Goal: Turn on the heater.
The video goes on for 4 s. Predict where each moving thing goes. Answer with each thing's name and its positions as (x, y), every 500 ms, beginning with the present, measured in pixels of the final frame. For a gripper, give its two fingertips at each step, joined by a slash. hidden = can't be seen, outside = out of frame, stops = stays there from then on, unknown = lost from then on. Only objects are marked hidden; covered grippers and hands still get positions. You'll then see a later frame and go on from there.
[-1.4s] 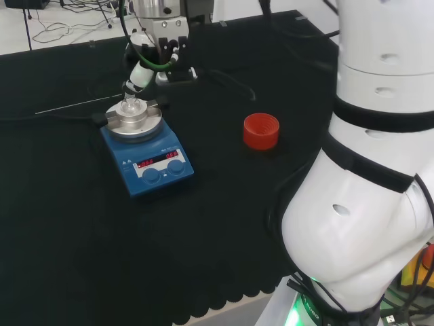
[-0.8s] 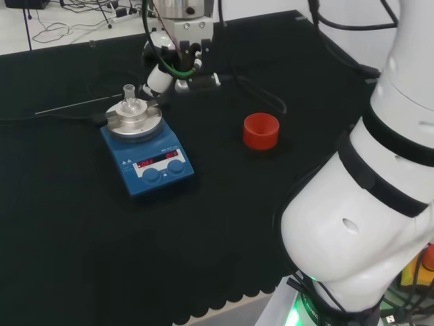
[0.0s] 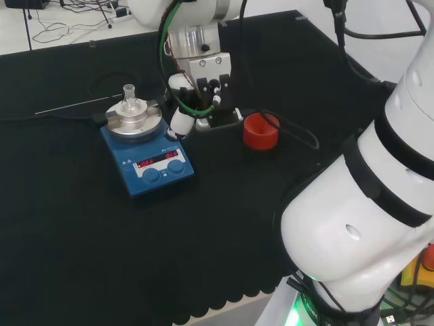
robot gripper: (172, 139)/(165, 114) (176, 153)/(163, 130) (175, 167)/(160, 144) (169, 180)/(151, 161) (169, 183)/(151, 164) (169, 185)/(151, 167) (169, 188)/(151, 170) stops

